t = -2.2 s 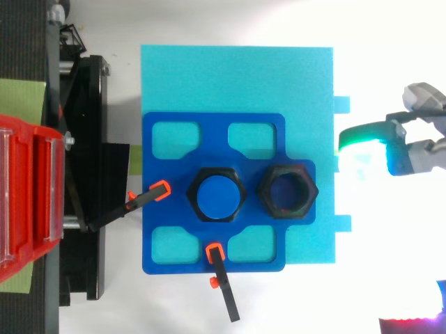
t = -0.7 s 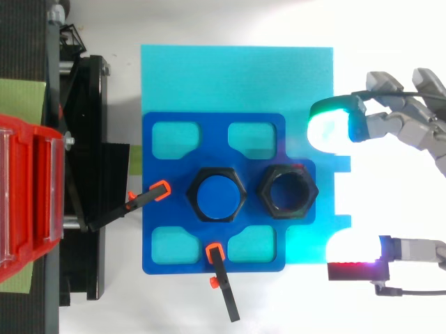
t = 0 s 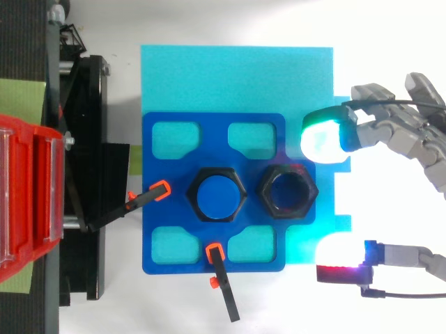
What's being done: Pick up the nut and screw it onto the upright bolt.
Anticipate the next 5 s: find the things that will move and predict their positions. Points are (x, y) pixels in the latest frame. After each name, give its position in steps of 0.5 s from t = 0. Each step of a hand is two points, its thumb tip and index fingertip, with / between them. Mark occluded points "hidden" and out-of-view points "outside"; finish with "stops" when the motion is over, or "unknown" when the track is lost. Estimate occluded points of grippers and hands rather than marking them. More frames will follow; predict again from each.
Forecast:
black hex nut: (288, 191) (288, 191) (288, 191) (288, 191) (288, 191) (288, 191) (288, 193) (287, 197) (287, 200) (287, 204) (288, 209)
five-fingered robot hand: (328, 248)/(312, 148) (315, 245)/(302, 150) (306, 242)/(294, 149) (299, 242)/(289, 150) (297, 243)/(287, 150) (296, 242)/(286, 149) (295, 248)/(285, 156) (293, 251)/(283, 161) (289, 254)/(277, 165) (288, 253)/(276, 168) (287, 251)/(276, 170)

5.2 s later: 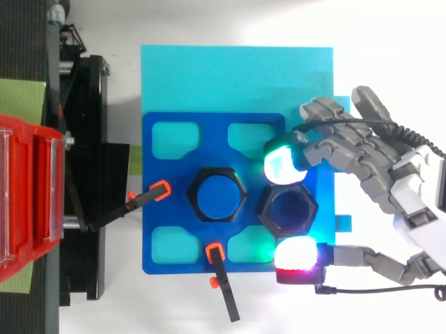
black hex nut: (288, 210) (287, 212) (290, 219) (303, 214) (307, 205) (277, 207) (249, 211) (227, 212) (228, 196) (226, 185) (226, 187)
five-fingered robot hand: (286, 250)/(276, 171) (286, 252)/(275, 174) (291, 259)/(277, 182) (304, 256)/(289, 177) (311, 255)/(289, 159) (284, 267)/(255, 154) (256, 270)/(225, 158) (232, 264)/(205, 163) (232, 247)/(207, 149) (229, 233)/(206, 139) (229, 235)/(206, 141)

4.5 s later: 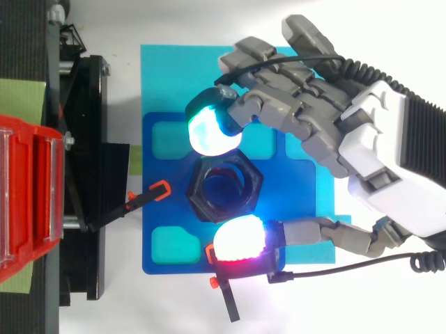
black hex nut: (226, 185) (226, 187) (226, 193) (226, 193) (226, 193) (225, 193) (223, 195) (219, 197) (216, 198) stops
five-fingered robot hand: (229, 233)/(206, 139) (229, 235)/(206, 141) (229, 241)/(206, 147) (229, 241)/(206, 147) (229, 241)/(206, 147) (228, 241)/(206, 147) (226, 241)/(205, 148) (221, 243)/(201, 151) (216, 246)/(196, 154) (215, 246)/(194, 155) (212, 248)/(187, 154)

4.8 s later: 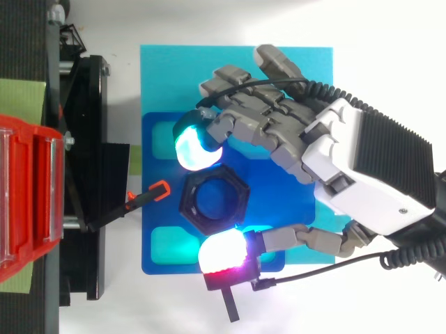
black hex nut: (215, 199) (216, 199) (216, 197) (217, 196) (216, 197) (216, 198) (218, 201) (219, 199) (220, 198) (224, 199) (223, 200)
five-fingered robot hand: (213, 248)/(191, 155) (212, 249)/(182, 152) (211, 251)/(173, 149) (208, 258)/(164, 150) (201, 279)/(156, 169) (196, 302)/(154, 191) (195, 318)/(158, 211) (194, 307)/(159, 207) (194, 287)/(162, 197) (195, 260)/(170, 187) (197, 245)/(176, 178)

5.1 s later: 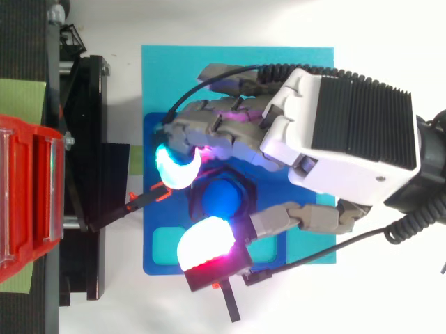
five-fingered robot hand: (196, 240)/(178, 175) (201, 235)/(189, 170) (211, 232)/(200, 166) (232, 242)/(193, 154) (229, 273)/(118, 130) (209, 310)/(102, 179) (217, 322)/(117, 203) (228, 316)/(135, 203) (230, 312)/(136, 213) (232, 308)/(138, 222) (234, 300)/(144, 214)

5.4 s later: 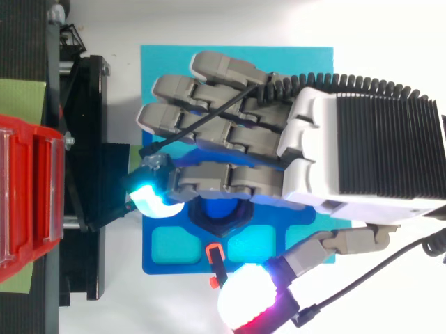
five-fingered robot hand: (236, 292)/(151, 205) (239, 280)/(166, 194) (241, 267)/(177, 181) (241, 235)/(197, 161) (242, 213)/(222, 154) (243, 206)/(224, 149) (231, 210)/(177, 133) (216, 218)/(121, 115) (209, 327)/(104, 230) (215, 327)/(119, 236) (215, 320)/(124, 229)

